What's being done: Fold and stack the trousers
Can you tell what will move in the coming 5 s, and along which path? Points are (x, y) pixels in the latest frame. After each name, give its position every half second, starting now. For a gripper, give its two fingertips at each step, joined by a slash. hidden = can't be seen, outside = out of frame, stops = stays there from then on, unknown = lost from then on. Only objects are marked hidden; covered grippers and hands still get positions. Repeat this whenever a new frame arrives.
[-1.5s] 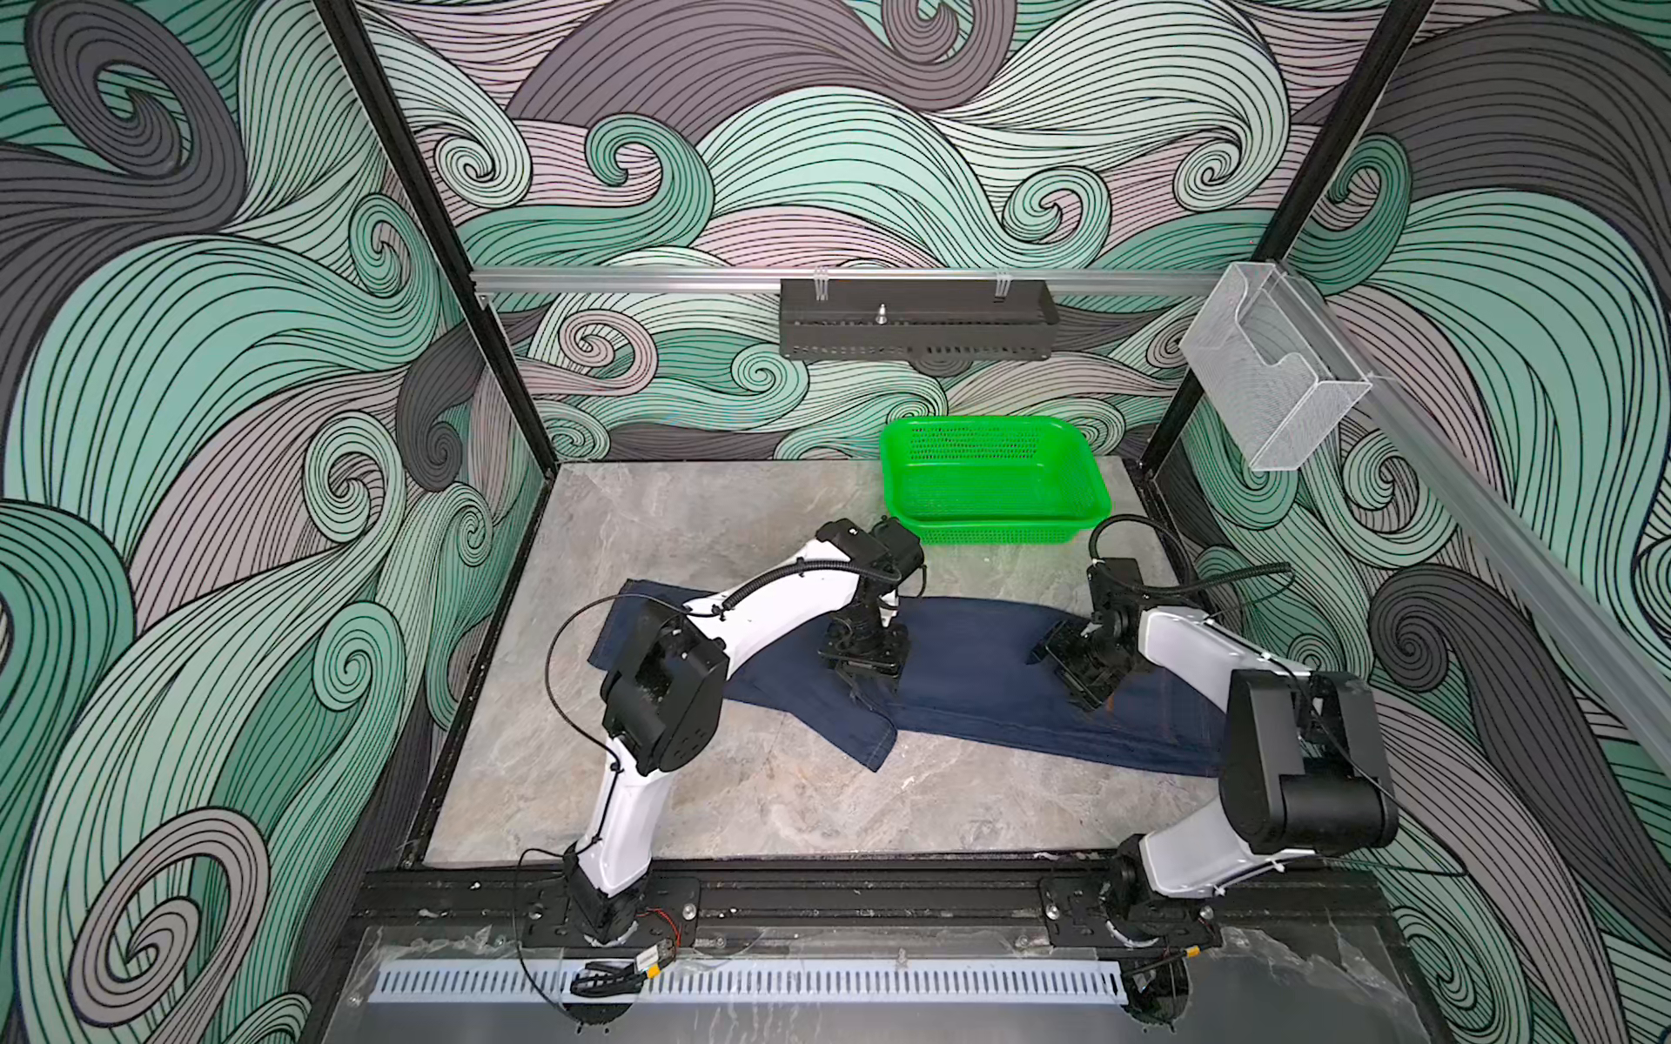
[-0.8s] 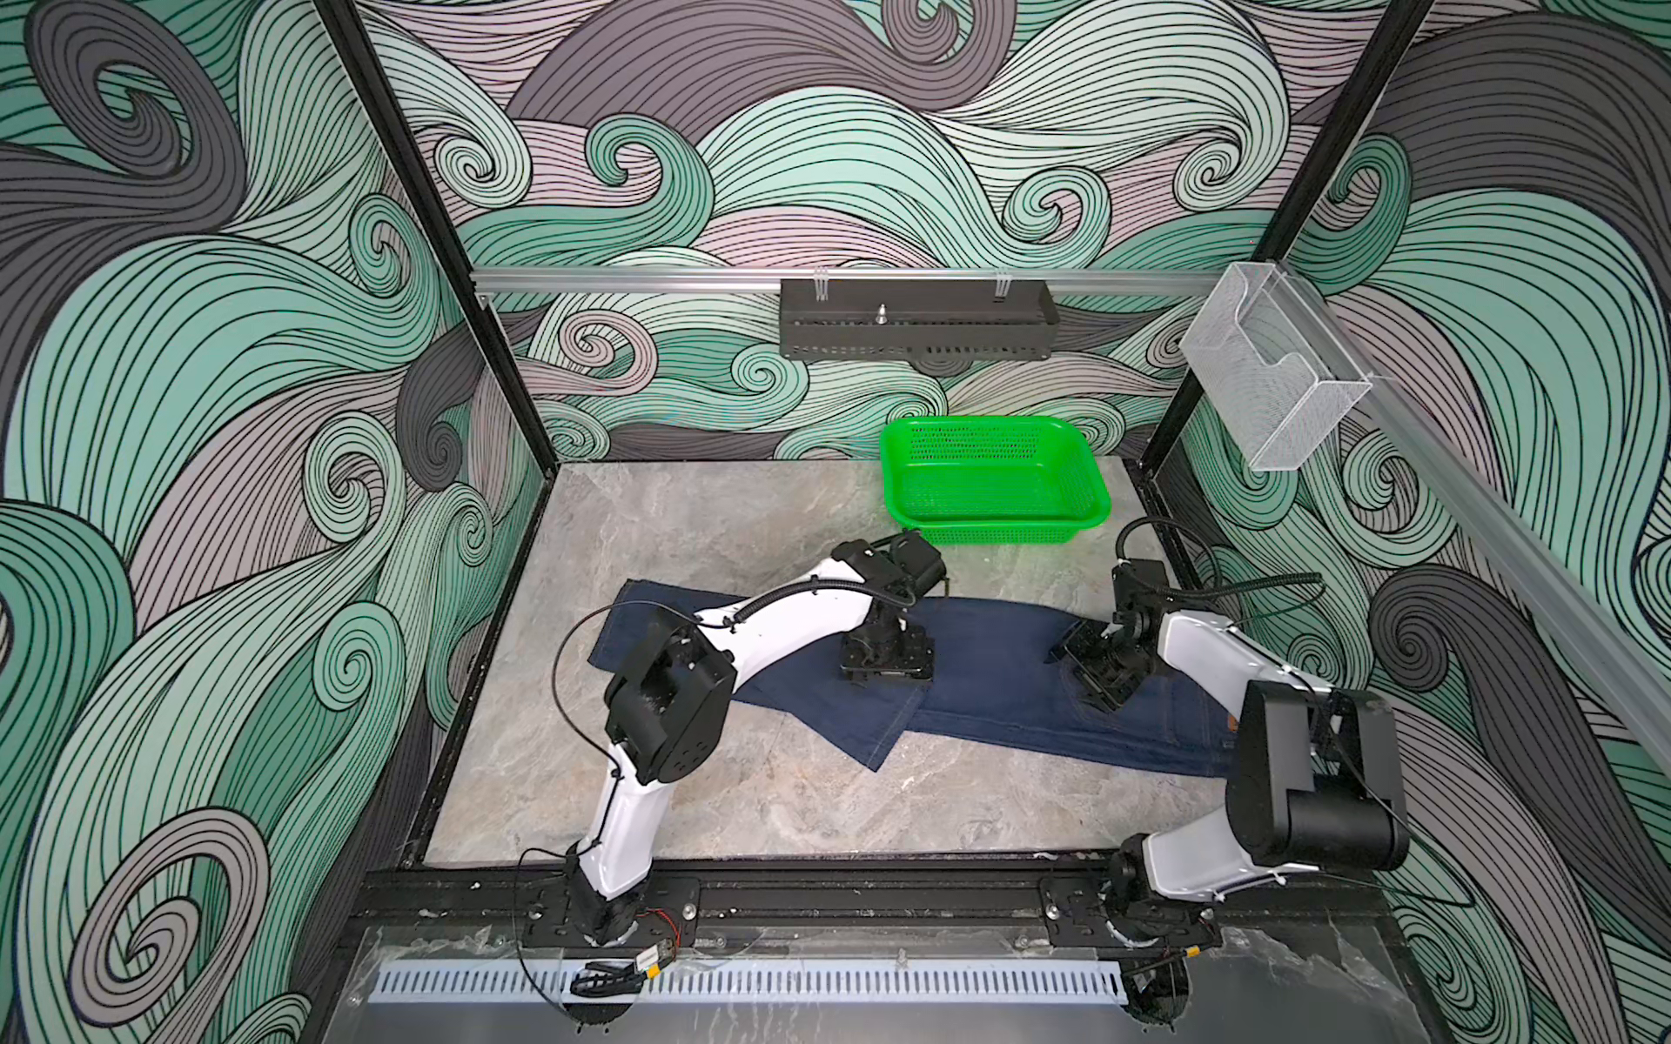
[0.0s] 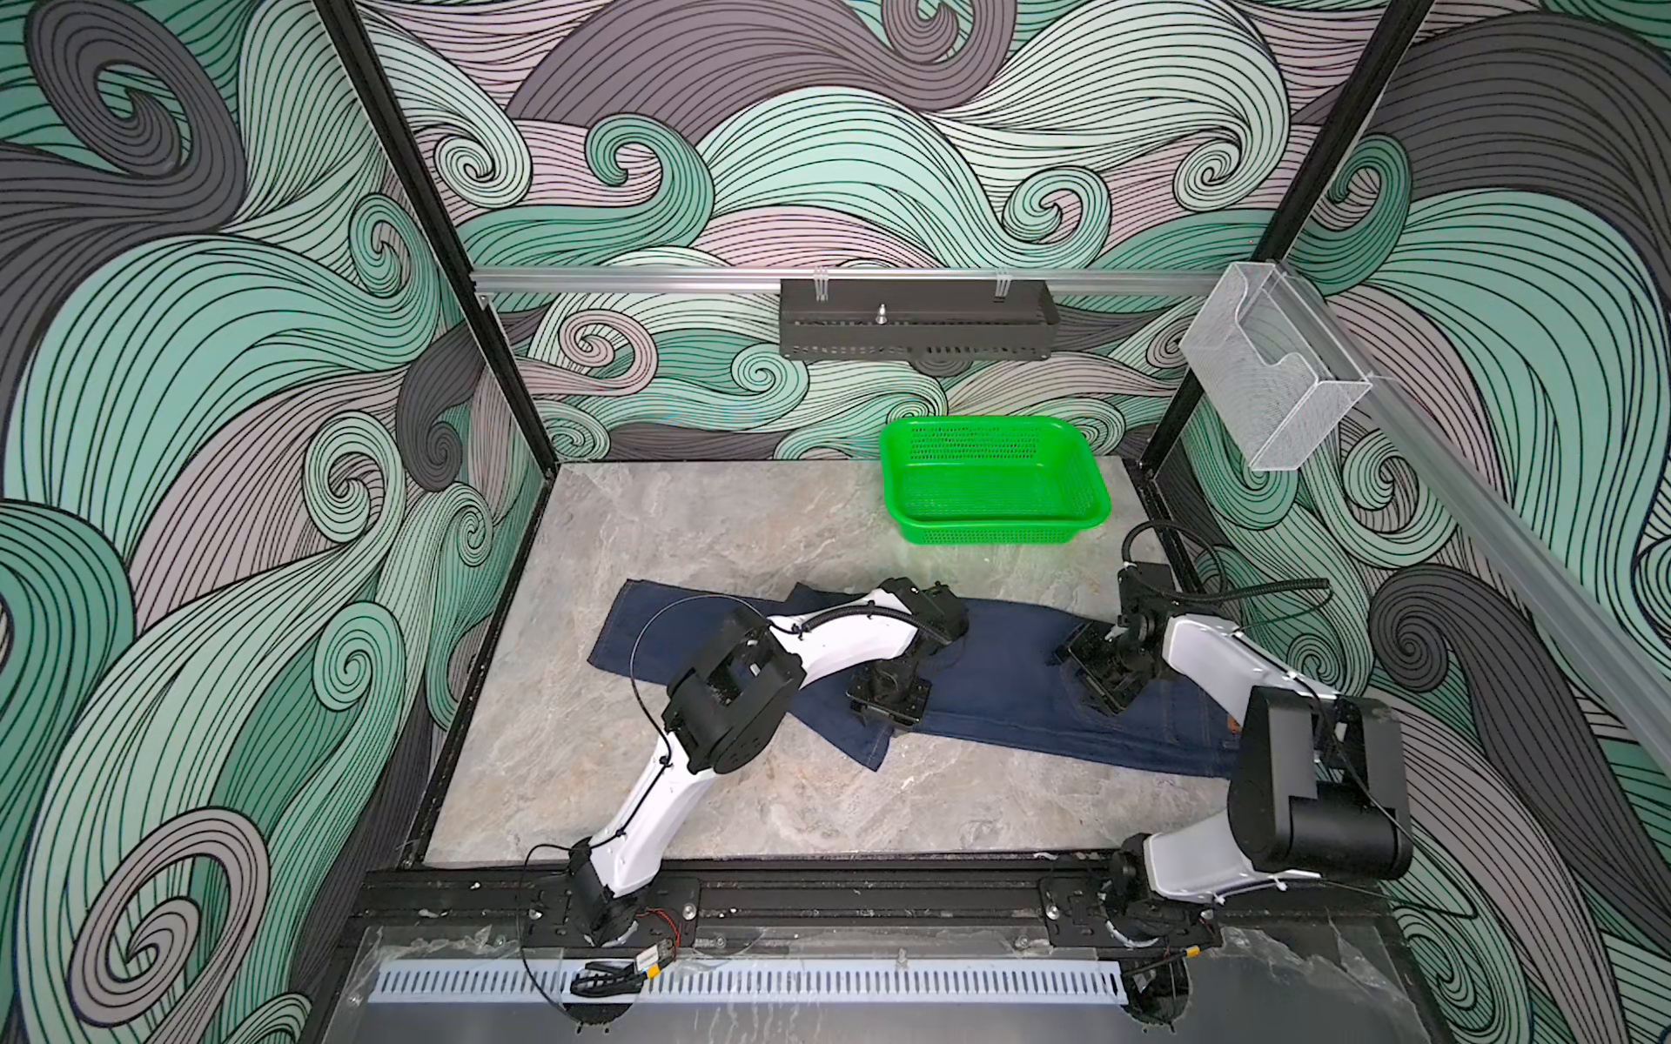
left gripper: (864, 720)/(901, 731) (788, 666)/(813, 673) (712, 612)/(725, 614) (648, 579)/(656, 577) (634, 567)/(642, 564) (605, 561)/(613, 559) (608, 581)/(616, 578) (608, 581)/(616, 578) (607, 574)/(614, 571) (593, 570)/(604, 566) (578, 575)/(606, 559)
right gripper: (1052, 658)/(1104, 713) (1051, 660)/(1102, 715) (1050, 662)/(1100, 717) (1050, 663)/(1099, 718) (1050, 663)/(1099, 718) (1052, 663)/(1102, 718) (1060, 660)/(1114, 720) (1054, 705)/(1104, 759) (1064, 709)/(1105, 754) (1074, 703)/(1114, 748) (1077, 704)/(1119, 751)

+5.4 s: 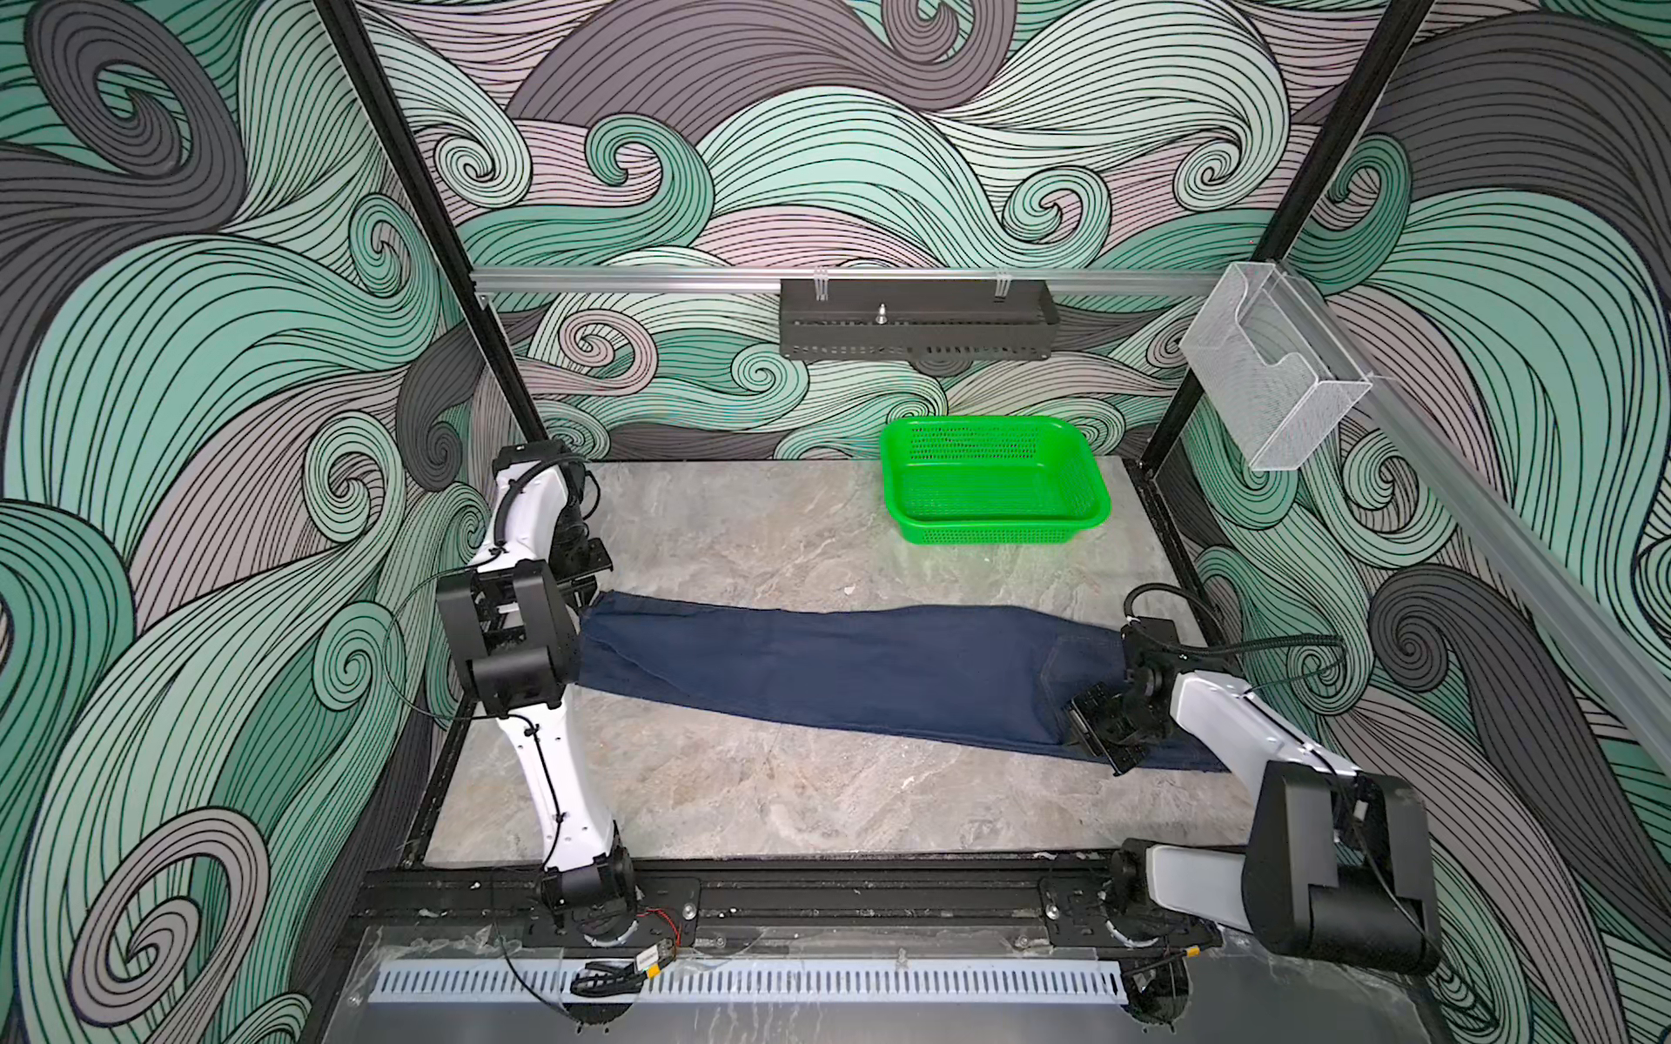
dark blue jeans: (922, 673) (922, 673) (922, 673) (922, 673) (922, 673) (922, 673) (918, 673) (913, 670) (906, 665) (875, 660) (854, 663)
left gripper: (574, 603)/(608, 582) (574, 603)/(606, 585) (574, 606)/(603, 590) (559, 608)/(600, 588) (535, 616)/(590, 590) (548, 627)/(601, 603) (565, 635)/(616, 613) (591, 632)/(626, 619) (600, 627)/(621, 618) (561, 603)/(577, 595) (551, 595)/(564, 590)
right gripper: (1065, 731)/(1115, 775) (1052, 713)/(1104, 765) (1055, 679)/(1107, 736) (1045, 670)/(1095, 726) (1034, 660)/(1083, 715) (1026, 660)/(1076, 710) (1022, 659)/(1070, 706) (1019, 656)/(1066, 701) (1012, 652)/(1057, 693) (969, 647)/(1013, 686) (932, 639)/(982, 679)

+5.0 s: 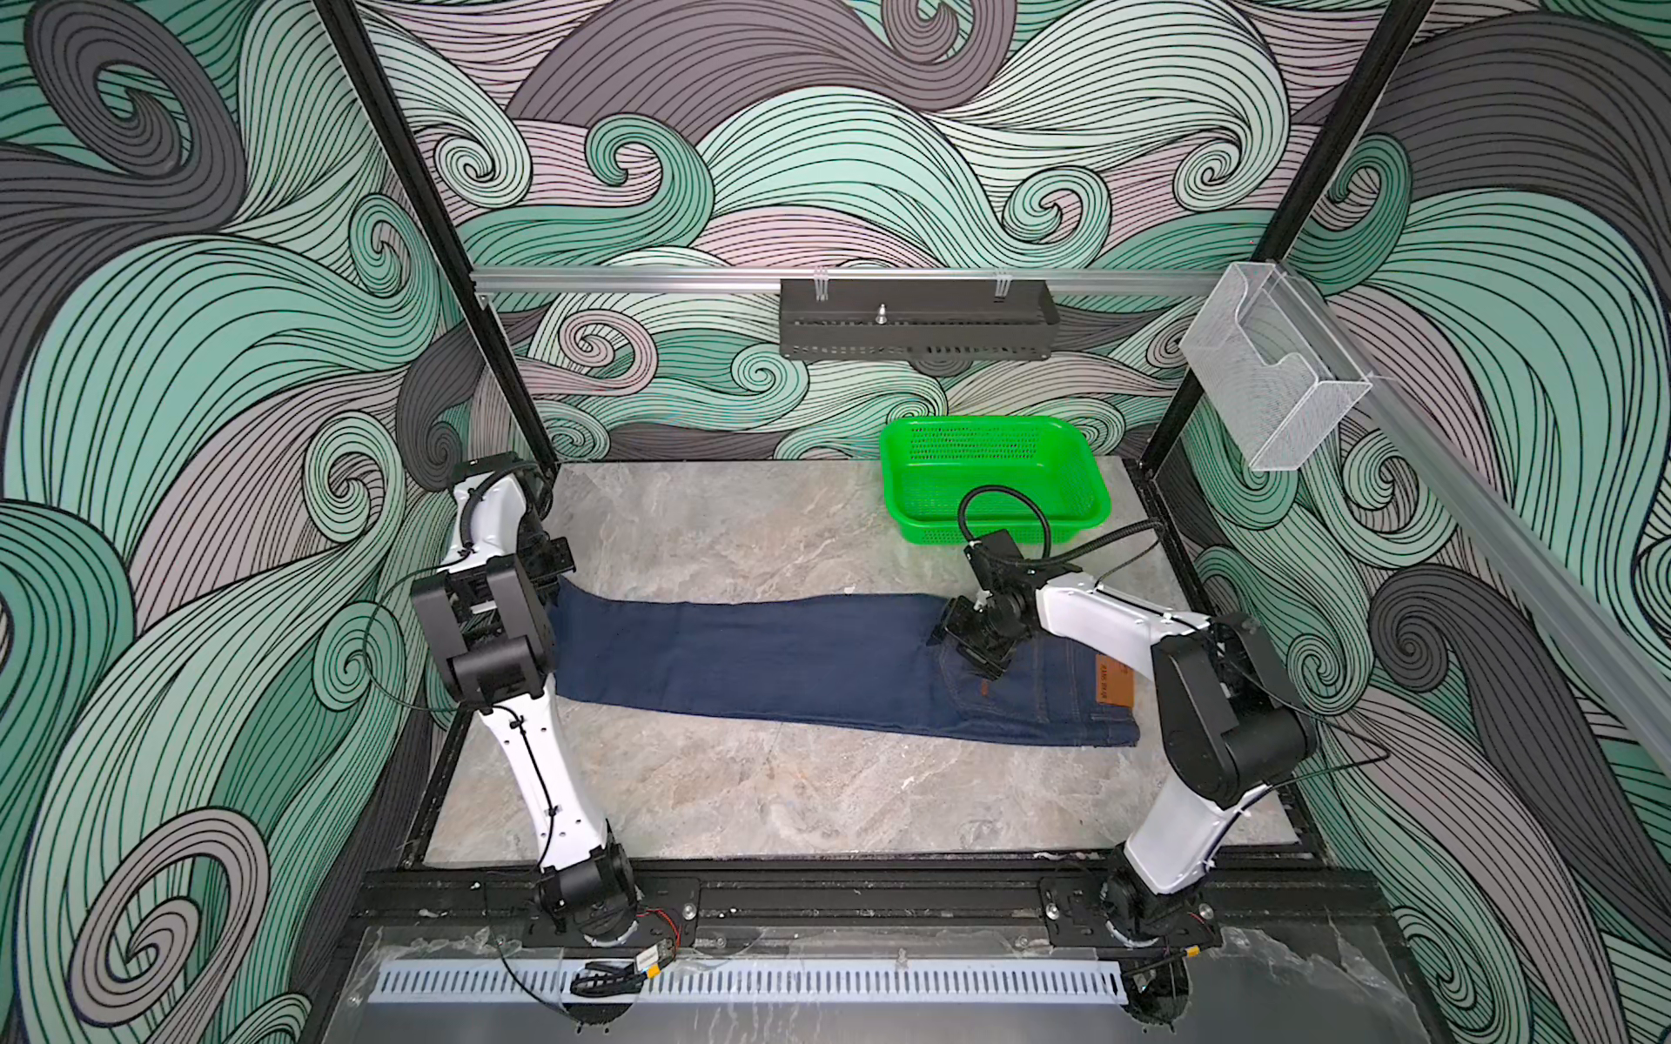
dark blue jeans: (854, 663) (882, 660) (898, 663) stops
left gripper: (551, 595)/(564, 590) (640, 577)/(650, 572) (760, 603)/(770, 598) (789, 613)/(802, 608) (791, 608)/(854, 574) (684, 595)/(744, 553) (674, 645)/(728, 618) (663, 663)/(715, 637) stops
right gripper: (932, 639)/(982, 679) (958, 619)/(1008, 663) (995, 624)/(1044, 673) (997, 629)/(1047, 679) (997, 632)/(1047, 681) (958, 621)/(1016, 663) (958, 634)/(1008, 673) (914, 660)/(964, 689) (880, 676)/(935, 699) (883, 677)/(917, 692) (887, 680)/(921, 692)

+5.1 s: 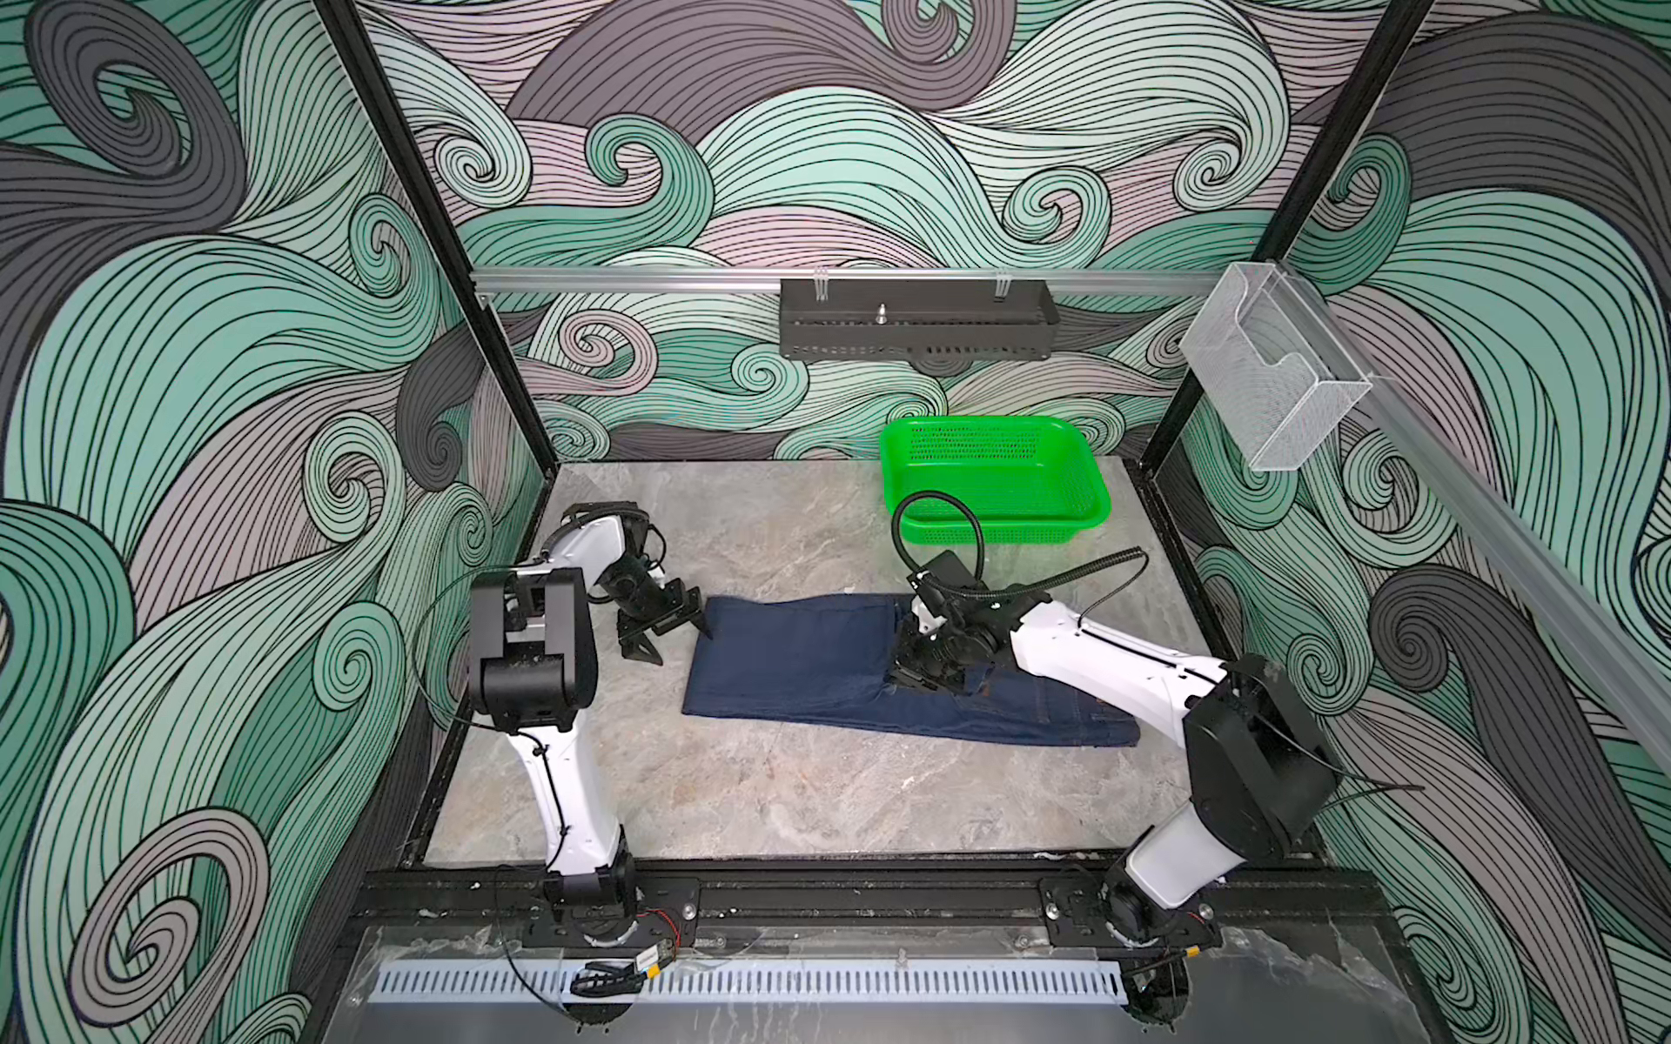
dark blue jeans: (906, 666) (906, 666) (906, 666) (906, 666) (901, 666) (821, 658) (796, 654) (821, 656) (845, 659) (866, 666) (876, 668)
left gripper: (658, 663)/(710, 637) (663, 666)/(713, 639) (671, 673)/(718, 647) (689, 671)/(721, 655) (700, 666)/(713, 660) (631, 639)/(641, 634) (634, 625)/(644, 621) (694, 627)/(704, 624) (763, 627)/(774, 625) (862, 625)/(872, 622) (907, 642)/(918, 639)
right gripper: (888, 681)/(922, 692) (893, 686)/(940, 710) (961, 629)/(1010, 668) (977, 642)/(1026, 679) (990, 637)/(1042, 679) (1000, 639)/(1051, 683) (997, 644)/(1038, 682) (983, 652)/(1014, 683) (971, 658)/(995, 684) stops

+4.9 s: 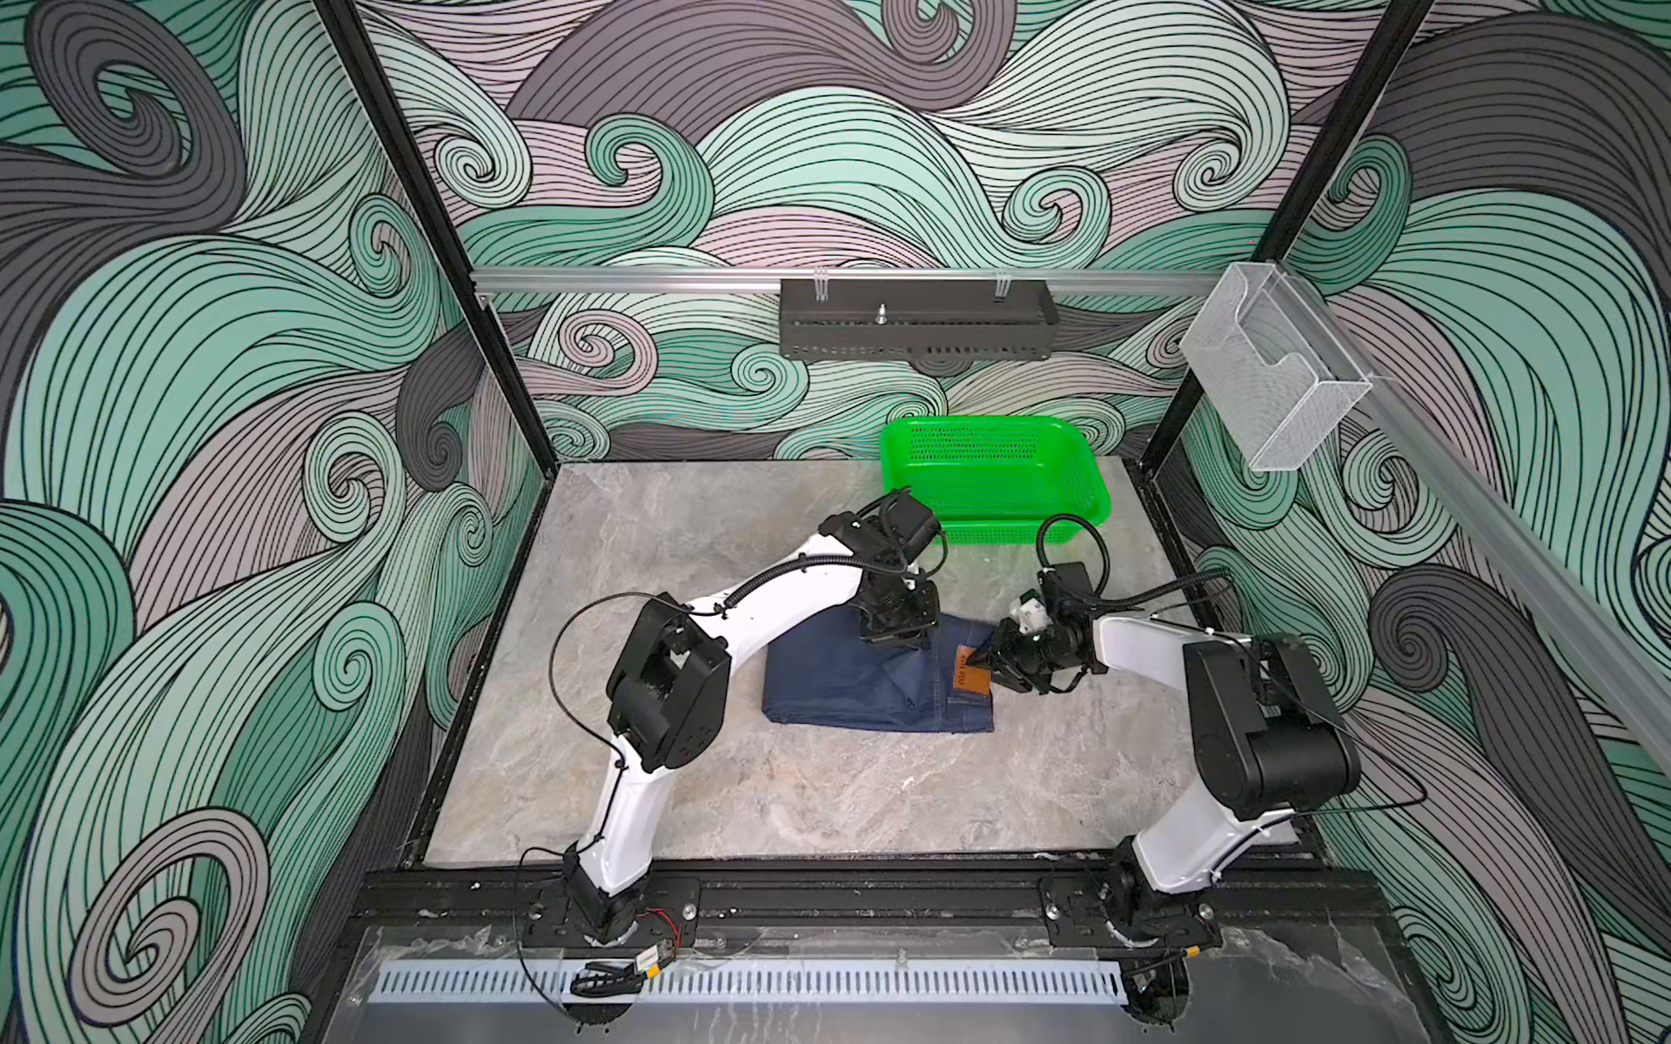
dark blue jeans: (875, 668) (880, 666) (880, 663) (882, 660) (885, 658) (889, 658) (890, 658) (882, 658) (812, 655) (786, 655) (776, 655)
left gripper: (903, 639)/(914, 637) (922, 650)/(932, 647) (930, 655)/(940, 652) (945, 655)/(956, 652) (924, 660)/(969, 652) (874, 632)/(936, 620) (791, 655)/(843, 642) (773, 668)/(828, 655) (708, 655)/(762, 639) (678, 642)/(753, 621) (699, 660)/(779, 649)
right gripper: (971, 658)/(995, 684) (971, 658)/(995, 684) (971, 658)/(995, 684) (971, 658)/(995, 684) (979, 655)/(1003, 684) (988, 622)/(1011, 651) (971, 647)/(1000, 673) (966, 663)/(997, 684) (895, 663)/(927, 681) (886, 613)/(910, 635) (912, 636)/(937, 669)

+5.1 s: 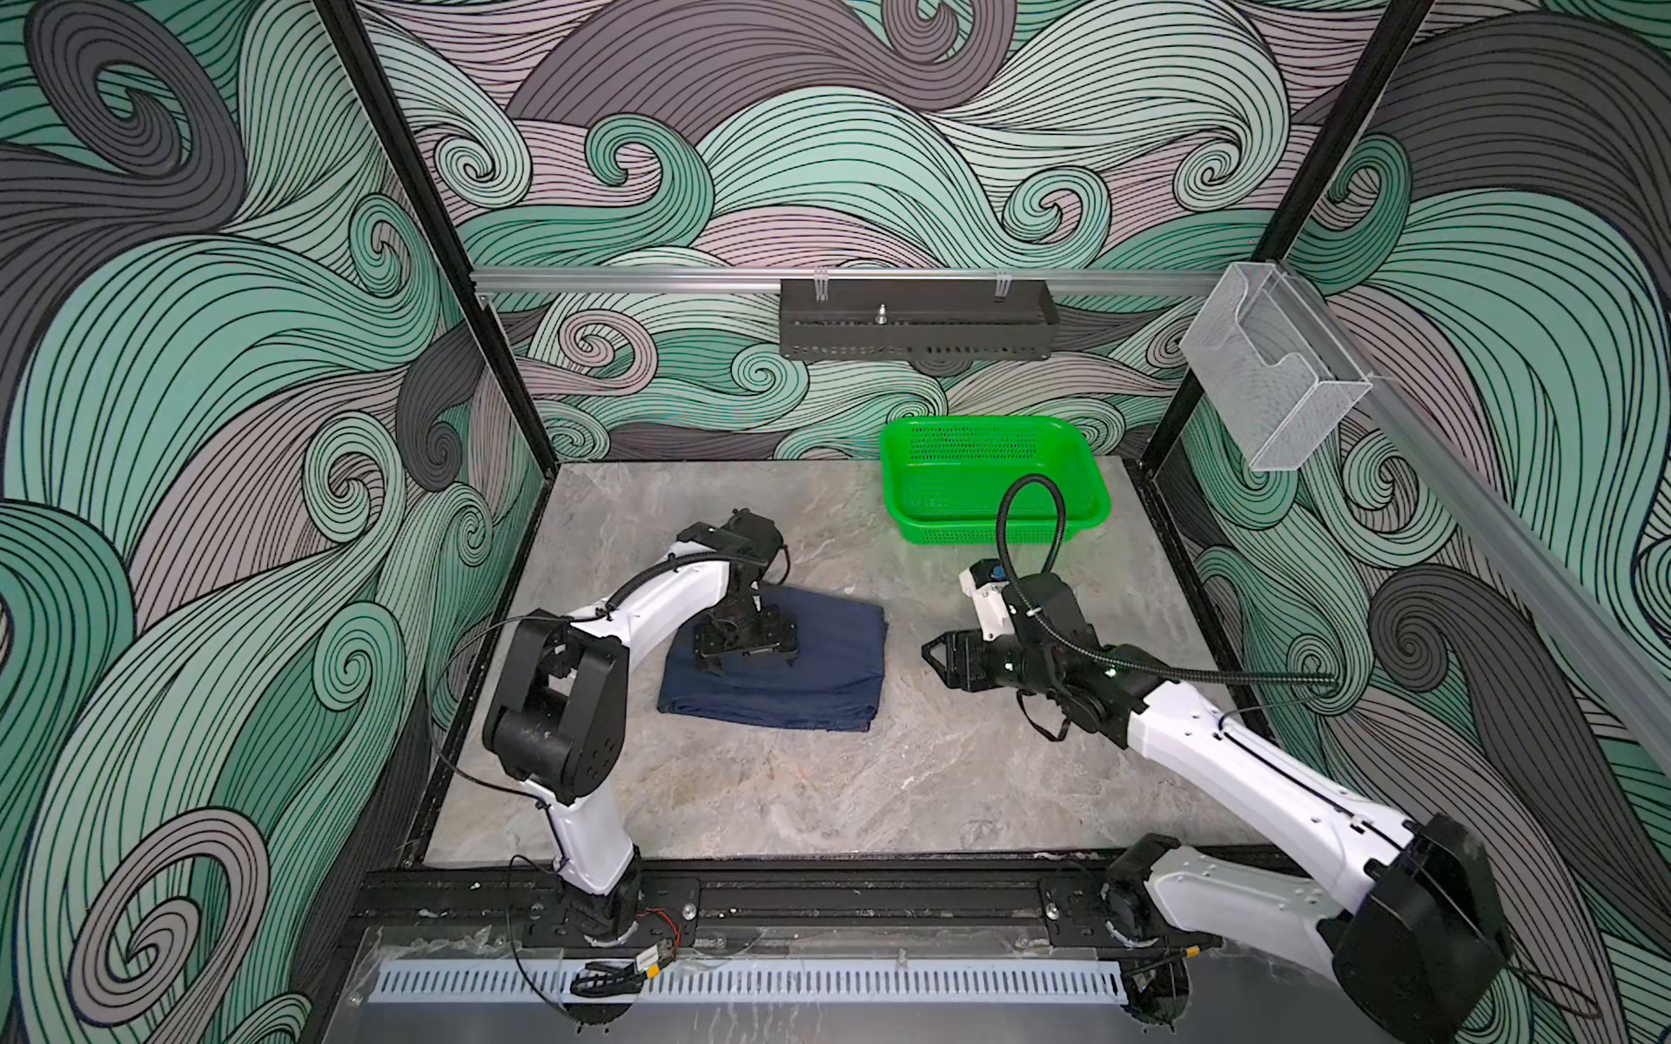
dark blue jeans: (776, 655) (773, 658) (721, 590) (662, 530) (637, 509) stops
left gripper: (710, 668)/(789, 660) (723, 686)/(796, 681) (679, 619)/(741, 611) (638, 553)/(692, 548) (617, 527)/(666, 521) (592, 499)/(642, 487) (600, 579)/(635, 566) (609, 627)/(637, 615) (613, 643)/(638, 632) stops
right gripper: (922, 650)/(948, 686) (927, 655)/(961, 702) (922, 642)/(953, 692) (903, 625)/(936, 671) (897, 613)/(927, 658) (931, 587)/(953, 634) (1031, 578)/(1029, 625) (1066, 598)/(1054, 643) (1059, 607)/(1048, 648) (1048, 596)/(1038, 638) (1047, 595)/(1037, 637)

